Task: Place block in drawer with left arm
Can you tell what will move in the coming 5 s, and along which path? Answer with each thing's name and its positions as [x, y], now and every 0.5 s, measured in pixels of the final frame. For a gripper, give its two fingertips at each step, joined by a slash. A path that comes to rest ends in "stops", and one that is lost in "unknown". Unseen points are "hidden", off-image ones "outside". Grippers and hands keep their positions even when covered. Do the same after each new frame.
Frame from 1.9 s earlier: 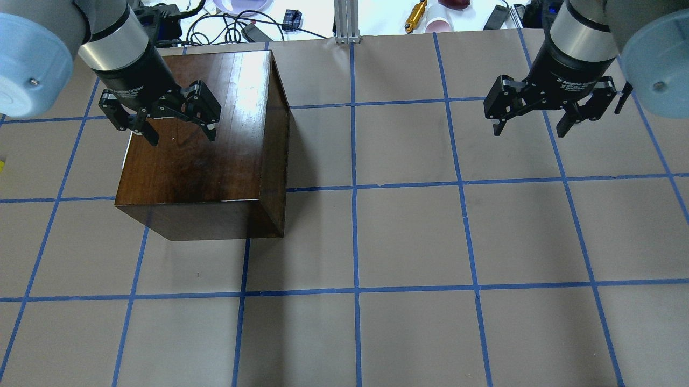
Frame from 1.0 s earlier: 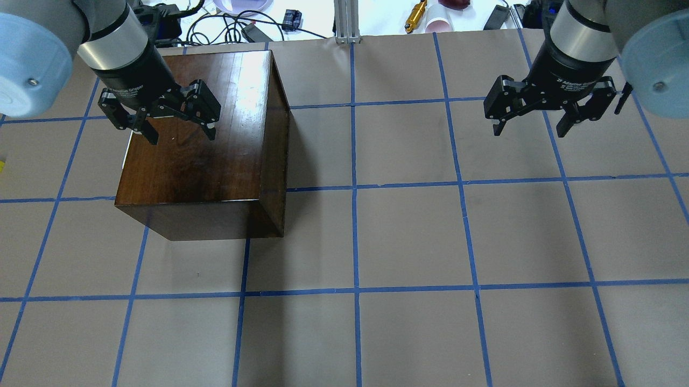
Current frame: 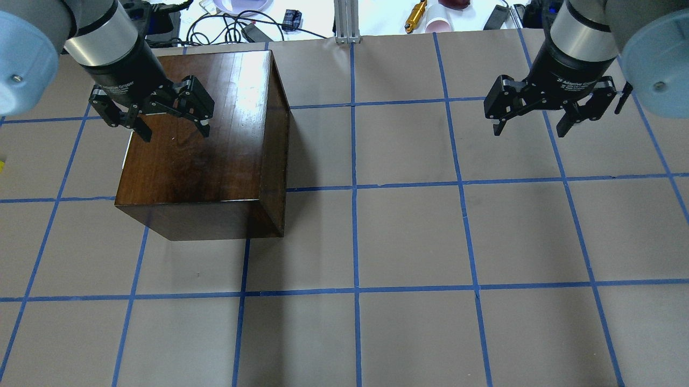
robot's left gripper: [152, 139]/[206, 135] [151, 137]/[205, 133] [146, 135]/[201, 130] [131, 132]/[186, 128] [114, 122]/[168, 116] [82, 110]/[133, 100] [64, 110]/[110, 101] [53, 123]/[95, 116] [67, 125]/[104, 123] [87, 134]/[118, 131] [98, 139]/[127, 135]

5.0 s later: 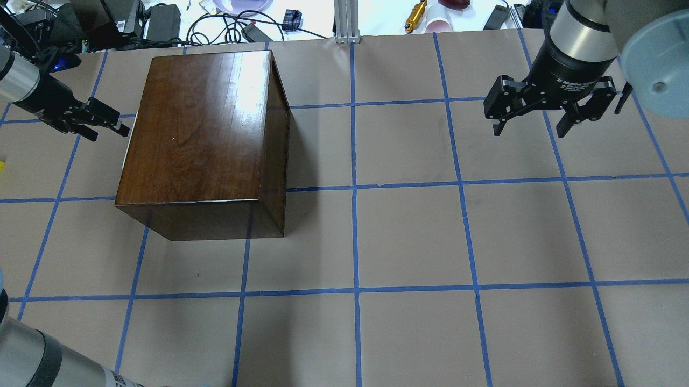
robot's left gripper: [98, 139]/[127, 135] [102, 143]/[132, 135] [107, 149]/[137, 139] [110, 152]/[140, 142] [109, 151]/[139, 141] [111, 153]/[140, 143] [109, 153]/[139, 144] [105, 151]/[135, 144] [104, 151]/[134, 144] [95, 148]/[126, 145] [92, 147]/[124, 145]

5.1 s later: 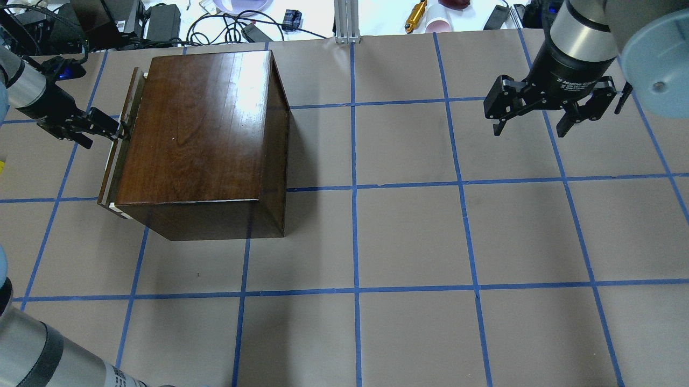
wooden drawer: [172, 142] [169, 142] [165, 142] [160, 143] [157, 143] [154, 143] [151, 143] [148, 143] [145, 144] stops
robot's left gripper: [92, 147]/[123, 145] [90, 147]/[120, 145] [86, 148]/[116, 147] [79, 144]/[109, 144] [76, 140]/[106, 140] [73, 137]/[103, 139] [72, 137]/[101, 139] [69, 134]/[99, 137] [66, 130]/[95, 133] [63, 130]/[93, 133] [60, 125]/[89, 130]

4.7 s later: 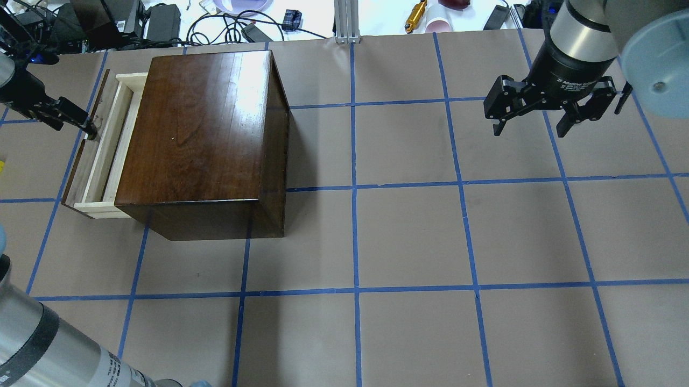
wooden drawer: [142, 144] [139, 145] [135, 145] [131, 144] stops
robot's left gripper: [62, 128]/[92, 132] [59, 125]/[88, 130] [56, 126]/[85, 131] [50, 125]/[80, 131] [48, 124]/[78, 130] [39, 118]/[70, 124] outside/[30, 114] outside outside outside outside

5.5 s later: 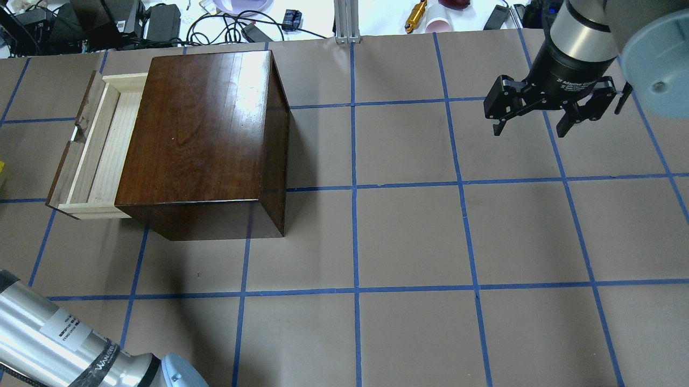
yellow block: [0, 166] [0, 166] hidden hidden hidden [19, 88] [46, 99] [81, 114] [103, 125] [112, 131] [118, 134]
robot's left gripper: outside outside outside outside outside outside/[7, 85] [46, 94]/[71, 90] [77, 114]/[101, 111] [96, 129]/[118, 127] [106, 135]/[127, 133] [104, 135]/[135, 131]

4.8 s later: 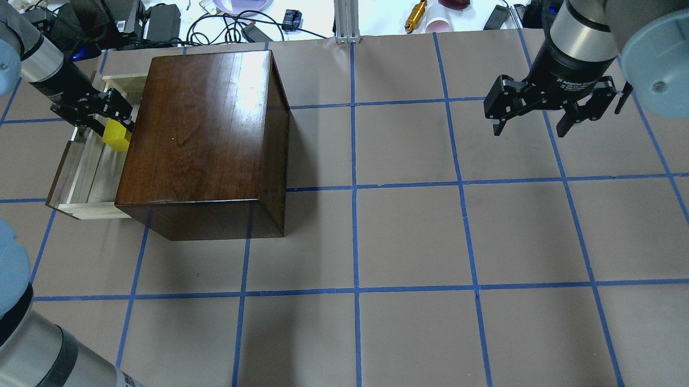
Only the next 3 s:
robot's left gripper: [111, 136]/[133, 133] [93, 130]/[128, 125] [70, 108]/[112, 103] [112, 80]/[160, 72] [145, 80]/[196, 75] [157, 94]/[210, 89] [163, 129]/[216, 124]

